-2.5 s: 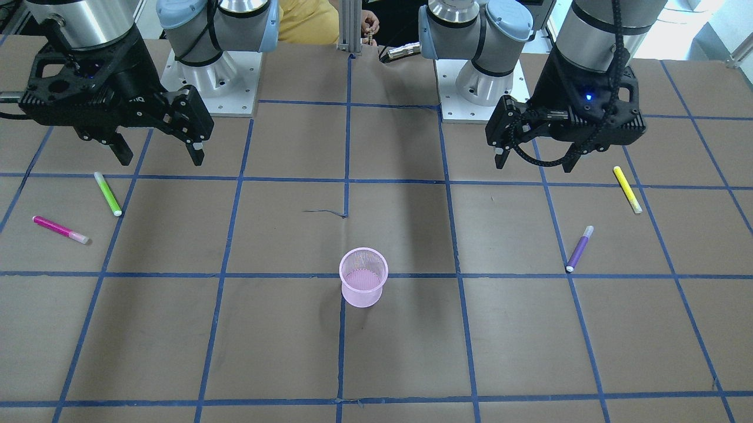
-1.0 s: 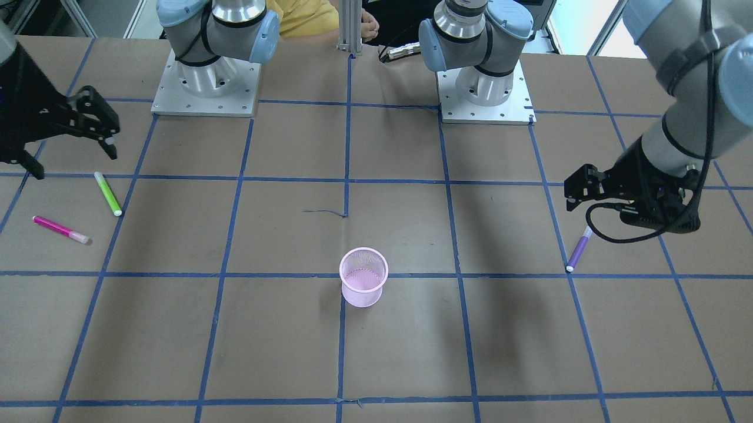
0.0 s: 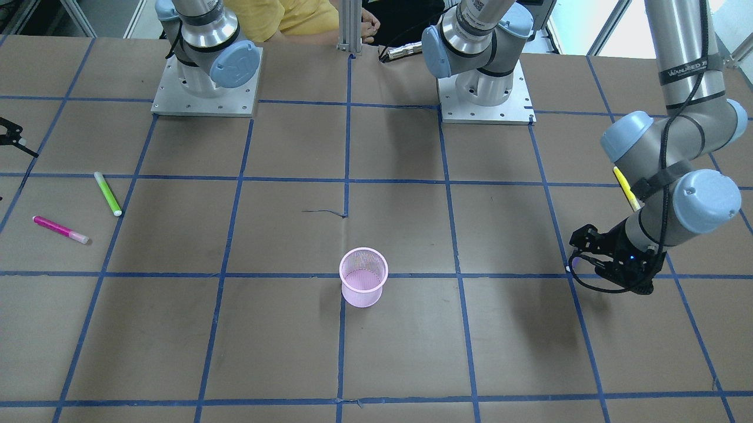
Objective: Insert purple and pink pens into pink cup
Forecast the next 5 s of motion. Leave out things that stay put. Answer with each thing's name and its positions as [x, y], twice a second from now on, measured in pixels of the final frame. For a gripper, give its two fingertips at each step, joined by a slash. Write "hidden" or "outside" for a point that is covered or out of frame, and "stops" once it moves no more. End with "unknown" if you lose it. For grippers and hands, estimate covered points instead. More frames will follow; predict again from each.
pink pen: [61, 229] [61, 229] [61, 229] [61, 229] [61, 229] [61, 229] [62, 227] [64, 219] [66, 207] [146, 200] [227, 209]
robot's left gripper: [616, 273]/[575, 254] [600, 278]/[562, 256] [594, 283]/[562, 262] [579, 277]/[573, 273] [588, 279]/[581, 275] [590, 279]/[582, 275] [587, 277]/[579, 273] [587, 276]/[579, 272] [585, 275]/[578, 271] [583, 276]/[576, 272] [577, 276]/[570, 272]
robot's right gripper: [35, 159]/[1, 198] [34, 186]/[8, 224] [45, 201]/[22, 237] [53, 210]/[33, 243] [55, 216]/[42, 239] [55, 222]/[48, 234] [55, 224]/[52, 230] [36, 217]/[31, 224] [31, 202]/[25, 210] [119, 188]/[115, 196] [240, 196]/[238, 203]

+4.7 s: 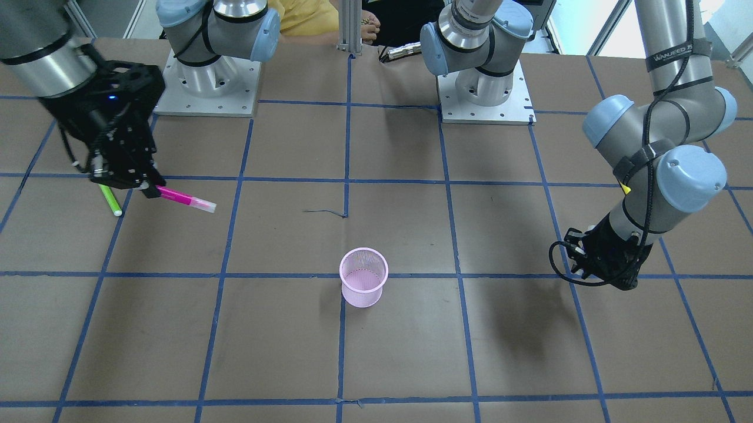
pink pen: [184, 199] [252, 214] [320, 230] [355, 245] [359, 260] [360, 270] [360, 278] stops
purple pen: [584, 251] [582, 253] [581, 254] [579, 255] [573, 257] [542, 261] [502, 266] [436, 270] [420, 265] [405, 260] [390, 255]
robot's left gripper: [581, 275]/[573, 271] [576, 276]/[569, 272] [575, 276]/[568, 272] [574, 276]/[567, 272] [570, 278]/[563, 273] [559, 283]/[552, 278] [486, 286]/[479, 280] [420, 293]/[412, 287] [399, 301]/[389, 297] [406, 299]/[396, 297] [391, 288]/[381, 285]
robot's right gripper: [161, 188]/[158, 196] [277, 207]/[277, 213] [337, 224]/[340, 230] [346, 239]/[350, 245] [349, 244]/[358, 257] [340, 235]/[359, 266] [276, 224]/[275, 264] [210, 179]/[176, 222] [219, 165]/[158, 190] [234, 156]/[173, 161] [239, 154]/[180, 156]

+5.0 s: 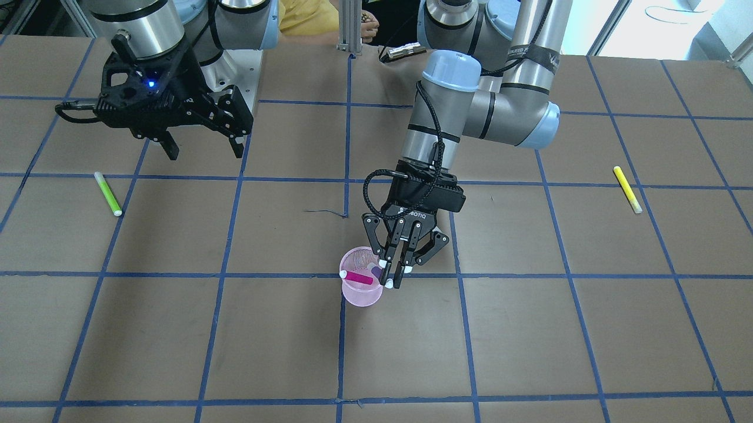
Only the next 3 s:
purple pen: [391, 255] [380, 259] [369, 264] [363, 268] [358, 271] stops
robot's left gripper: [392, 288]/[382, 286] [383, 289]/[374, 287] [387, 289]/[356, 282] [402, 279]/[350, 268] [469, 236]/[412, 227] [559, 169]/[499, 162] [556, 158]/[496, 150]

